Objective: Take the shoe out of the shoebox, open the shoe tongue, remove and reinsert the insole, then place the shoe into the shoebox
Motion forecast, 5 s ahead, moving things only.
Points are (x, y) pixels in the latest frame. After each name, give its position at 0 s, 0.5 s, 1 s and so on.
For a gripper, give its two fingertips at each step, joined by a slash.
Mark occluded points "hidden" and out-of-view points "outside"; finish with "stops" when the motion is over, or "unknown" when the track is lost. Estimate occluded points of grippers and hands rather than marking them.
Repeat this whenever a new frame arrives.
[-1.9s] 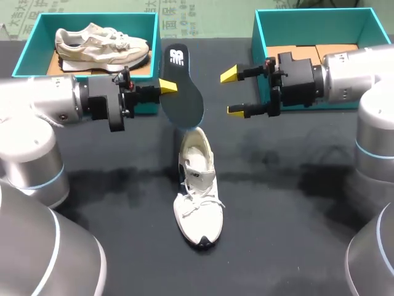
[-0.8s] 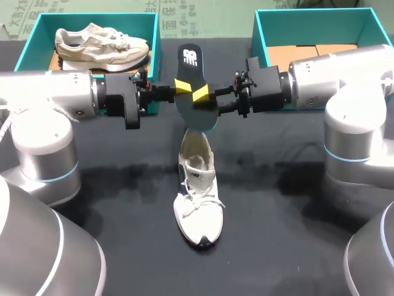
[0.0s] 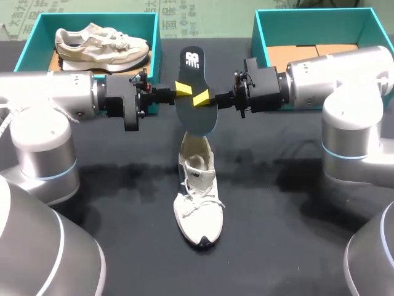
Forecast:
black insole: (196, 92) (200, 91) (203, 91) (207, 91) (208, 94) (208, 97) (206, 99) (204, 101) (200, 101) (193, 101) (194, 100)
robot's left gripper: (192, 91)/(191, 92) (169, 79)/(163, 102) (164, 74)/(154, 104) (153, 83)/(141, 119) (155, 90)/(143, 125) (156, 110)/(151, 140) (165, 125)/(159, 154) (163, 129)/(155, 157) (165, 138)/(157, 165) (170, 138)/(164, 165) (176, 141)/(170, 167)
robot's right gripper: (194, 101)/(195, 103) (199, 101)/(200, 103) (201, 100)/(201, 102) (210, 99)/(210, 100) (209, 98)/(209, 99) (204, 109)/(205, 110) (204, 115)/(205, 116) (204, 117)/(204, 117) (198, 118)/(198, 118) (192, 118)/(192, 118) (192, 117)/(192, 117)

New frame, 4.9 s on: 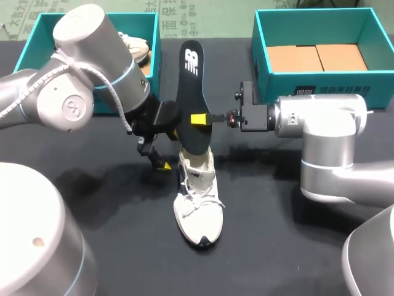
black insole: (193, 100) (194, 98) (196, 99) (197, 101) (198, 102) (195, 111) (192, 123) (191, 135) (192, 138) (192, 137) (192, 135)
robot's right gripper: (191, 118)/(192, 117) (193, 116)/(193, 116) (193, 115)/(193, 115) (192, 115)/(192, 114) (195, 122)/(195, 121) (193, 129)/(193, 128) (190, 141)/(191, 141) (190, 153)/(191, 152) (190, 156)/(190, 155) (188, 153)/(188, 152) (187, 150)/(187, 148)

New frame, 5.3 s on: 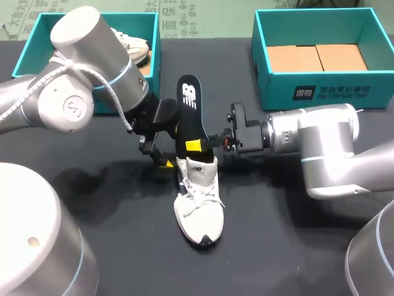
black insole: (193, 134) (194, 135) (195, 144) (195, 151) (196, 152) (196, 155) (197, 160) (197, 165) (197, 171) (198, 178) (198, 183)
robot's right gripper: (186, 145)/(187, 143) (187, 133)/(187, 131) (188, 143)/(188, 142) (187, 154)/(187, 153) (184, 149)/(185, 147) (185, 139)/(186, 137) (187, 148)/(187, 148) (185, 154)/(186, 153) (185, 141)/(186, 140) (187, 148)/(187, 147) (186, 157)/(186, 157)

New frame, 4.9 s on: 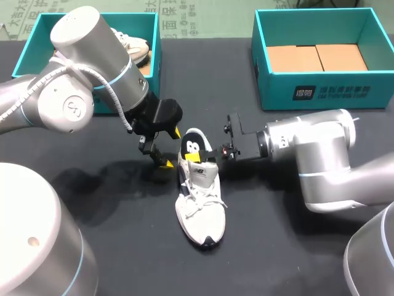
robot's left gripper: (177, 139)/(171, 165) (177, 139)/(171, 165) (177, 139)/(171, 165) (177, 139)/(171, 165) (177, 139)/(171, 165) (177, 139)/(171, 165) (177, 139)/(171, 165) (177, 139)/(171, 165) (174, 136)/(164, 161) (154, 127)/(142, 152) (124, 108)/(107, 132)
robot's right gripper: (186, 158)/(186, 158) (186, 147)/(187, 146) (190, 149)/(190, 149) (187, 157)/(187, 157) (186, 145)/(188, 144) (187, 156)/(187, 156) (184, 153)/(186, 152) (189, 142)/(192, 140) (200, 132)/(204, 130) (213, 123)/(219, 122) (215, 121)/(216, 121)

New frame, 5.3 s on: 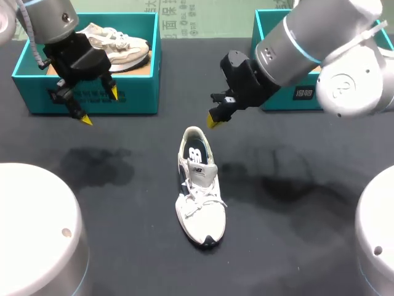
robot's left gripper: (113, 99)/(91, 122) (113, 99)/(91, 122) (113, 99)/(91, 122) (110, 95)/(87, 118) (100, 94)/(75, 116) stops
robot's right gripper: (208, 124)/(209, 124) (198, 127)/(199, 127) (181, 136)/(183, 136) (187, 144)/(188, 143) (190, 147)/(191, 147) (198, 154)/(199, 154) (198, 160)/(199, 159) (202, 157)/(203, 157) (199, 162)/(200, 162) (197, 158)/(198, 158) (198, 170)/(199, 169)

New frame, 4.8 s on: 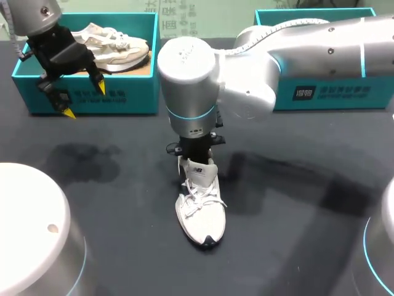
robot's right gripper: (197, 165)/(198, 165) (195, 163)/(196, 163) (198, 164)/(204, 163) (179, 168)/(209, 162) (179, 172)/(212, 166) (180, 172)/(213, 166) (180, 177)/(214, 173) (182, 184)/(218, 180) (183, 193)/(214, 189) (191, 185)/(204, 183) (190, 177)/(201, 175)

